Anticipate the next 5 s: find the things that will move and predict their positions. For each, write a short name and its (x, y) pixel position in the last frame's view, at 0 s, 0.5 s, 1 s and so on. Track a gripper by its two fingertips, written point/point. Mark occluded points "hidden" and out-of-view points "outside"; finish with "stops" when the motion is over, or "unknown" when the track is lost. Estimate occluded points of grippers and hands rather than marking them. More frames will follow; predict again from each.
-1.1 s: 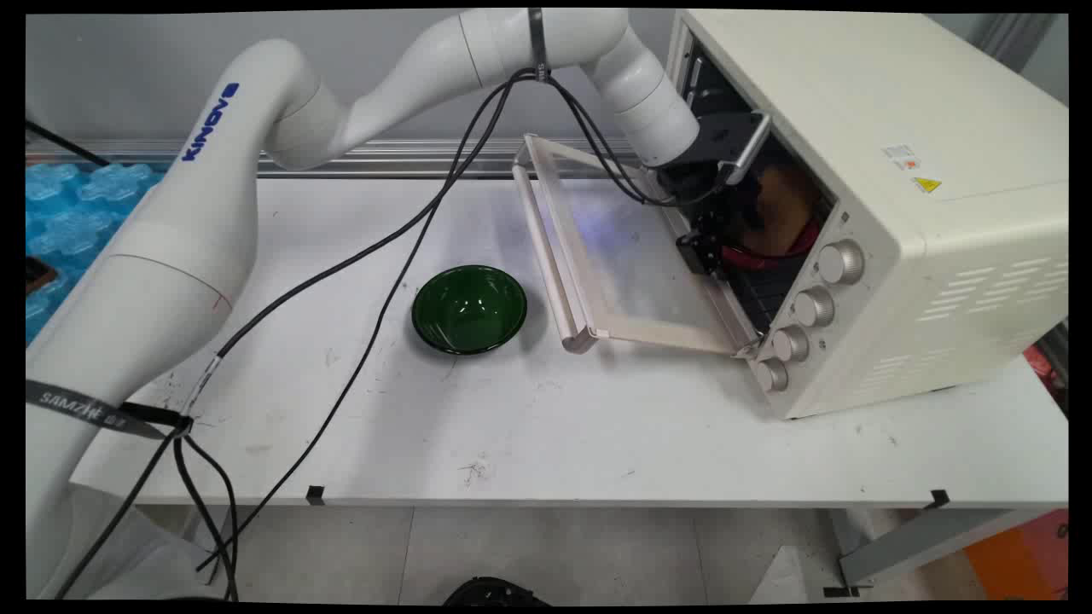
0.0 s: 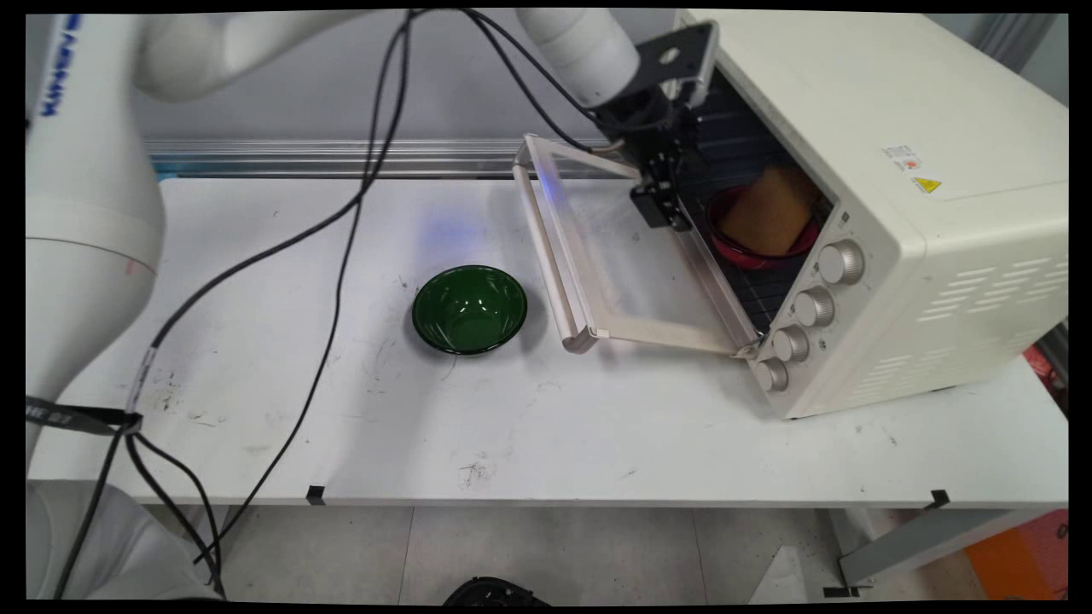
oven door with glass window: (621, 247) (621, 247) (621, 247) (621, 247) (621, 247) (621, 247) (621, 247) (621, 247) (623, 243) (630, 235) (642, 222)
black robot gripper: (677, 230)/(689, 222) (607, 217)/(621, 210) (529, 223)/(543, 217) (512, 238)/(525, 230) (496, 252)/(508, 243) (491, 262)/(503, 253) (508, 263)/(520, 255) (526, 264)/(537, 255) (534, 260)/(545, 252) (548, 250)/(558, 241) (568, 232)/(578, 223)

